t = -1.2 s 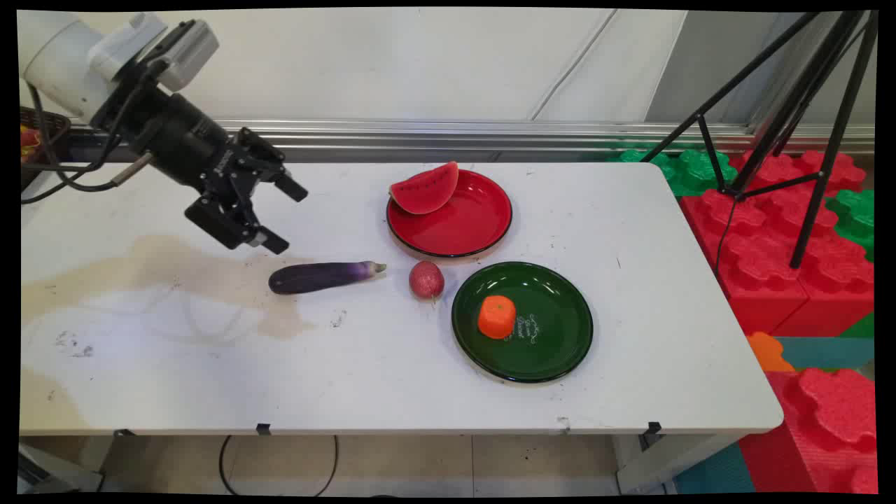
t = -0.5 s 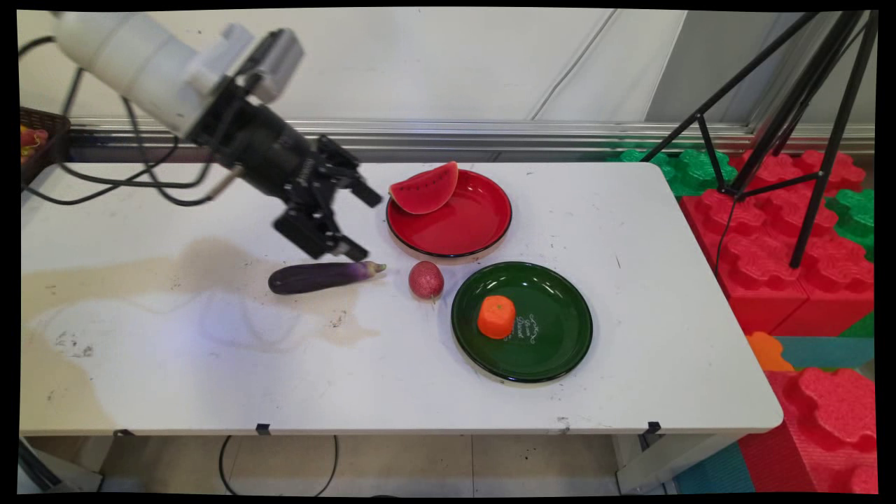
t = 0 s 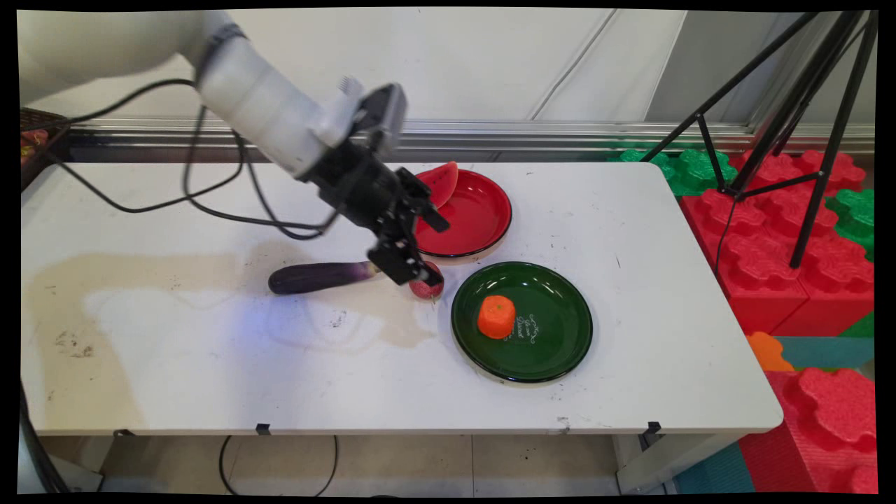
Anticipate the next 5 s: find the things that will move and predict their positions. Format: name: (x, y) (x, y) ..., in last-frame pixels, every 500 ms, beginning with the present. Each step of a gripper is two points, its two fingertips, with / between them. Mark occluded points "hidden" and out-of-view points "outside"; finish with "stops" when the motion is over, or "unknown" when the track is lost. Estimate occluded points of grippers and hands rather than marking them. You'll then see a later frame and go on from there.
orange tangerine: (497, 316) (497, 316) (497, 316) (497, 316) (497, 316) (499, 316) (500, 313) (497, 301) (484, 285) (454, 272) (409, 269)
black robot gripper: (438, 283)/(445, 228) (464, 300)/(469, 248) (478, 318)/(482, 269) (486, 331)/(491, 284) (491, 336)/(496, 291) (496, 334)/(498, 297) (498, 330)/(499, 298) (497, 319)/(496, 285) (484, 304)/(483, 268) (454, 292)/(456, 256) (408, 289)/(412, 252)

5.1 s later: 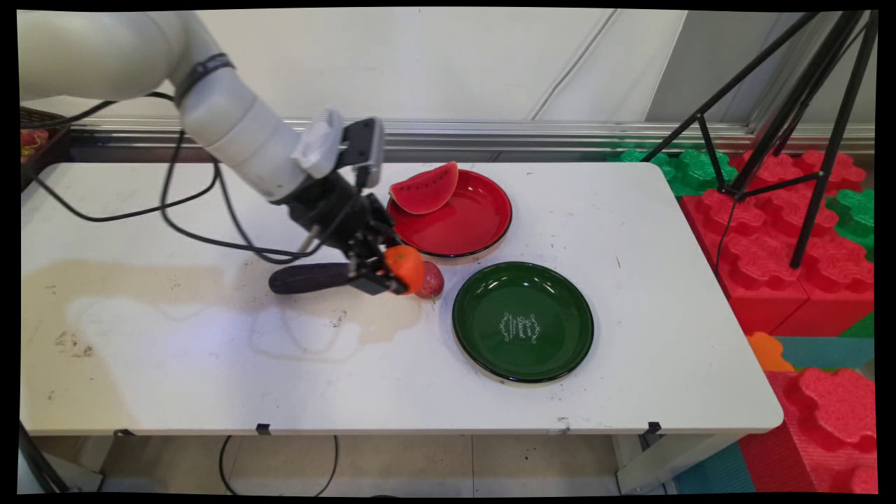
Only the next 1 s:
orange tangerine: (403, 269) (358, 279) (347, 301)
black robot gripper: (402, 288)/(406, 252) (358, 298)/(362, 263) (347, 319)/(350, 284)

